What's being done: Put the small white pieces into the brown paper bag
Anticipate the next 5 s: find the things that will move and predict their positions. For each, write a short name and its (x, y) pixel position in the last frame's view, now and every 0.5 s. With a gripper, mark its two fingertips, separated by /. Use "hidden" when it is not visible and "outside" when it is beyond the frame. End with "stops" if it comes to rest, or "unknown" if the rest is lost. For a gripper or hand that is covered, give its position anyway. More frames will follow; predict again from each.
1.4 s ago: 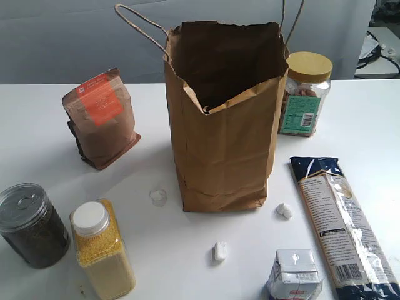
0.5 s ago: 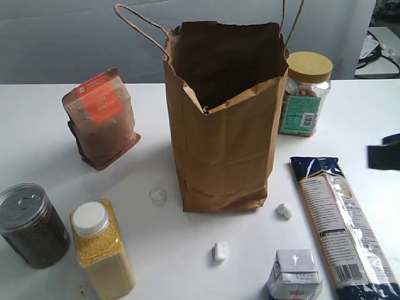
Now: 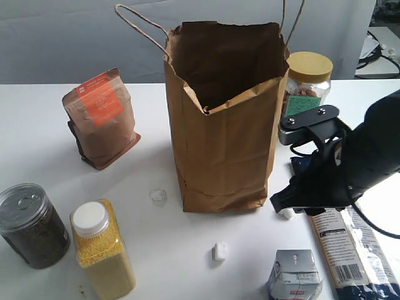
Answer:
small white lumpy piece: (284, 211) hidden hidden hidden (316, 162) (257, 80) (211, 20) hidden hidden hidden hidden
robot's right gripper: (294, 207)/(317, 198) (275, 207)/(298, 200) (279, 218)/(291, 214) (289, 212)/(290, 212) (320, 187)/(321, 187) (269, 76)/(270, 76) (214, 42)/(216, 42) (210, 50)/(244, 40) (247, 92)/(247, 92) (222, 237)/(223, 236) (207, 259)/(231, 244)

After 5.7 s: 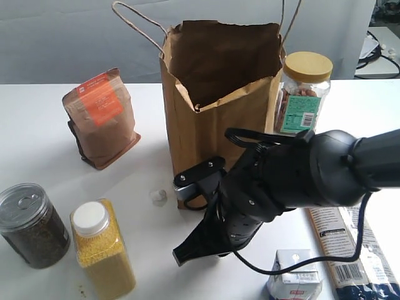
brown paper bag with handles: (220, 115) (220, 115) (220, 115) (220, 115) (220, 115) (220, 115) (220, 115) (220, 115) (242, 108) stops
robot's right gripper: (215, 247)/(218, 245) (155, 197)/(158, 194) (193, 36)/(196, 35) (214, 36)/(226, 33) (204, 27)/(238, 20) (147, 72)/(147, 72) (85, 130)/(85, 130) (108, 144)/(108, 144) (138, 184)/(154, 179) (148, 202)/(168, 194) (157, 197)/(161, 196)

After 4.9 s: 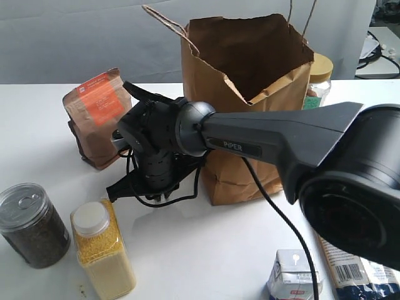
robot's right gripper: (156, 198)/(162, 196) (134, 153)/(138, 152) (75, 138)/(80, 136) (104, 143)/(109, 141) (197, 45)/(202, 45) (247, 32)/(250, 31) (231, 54)/(248, 51) outside outside outside outside

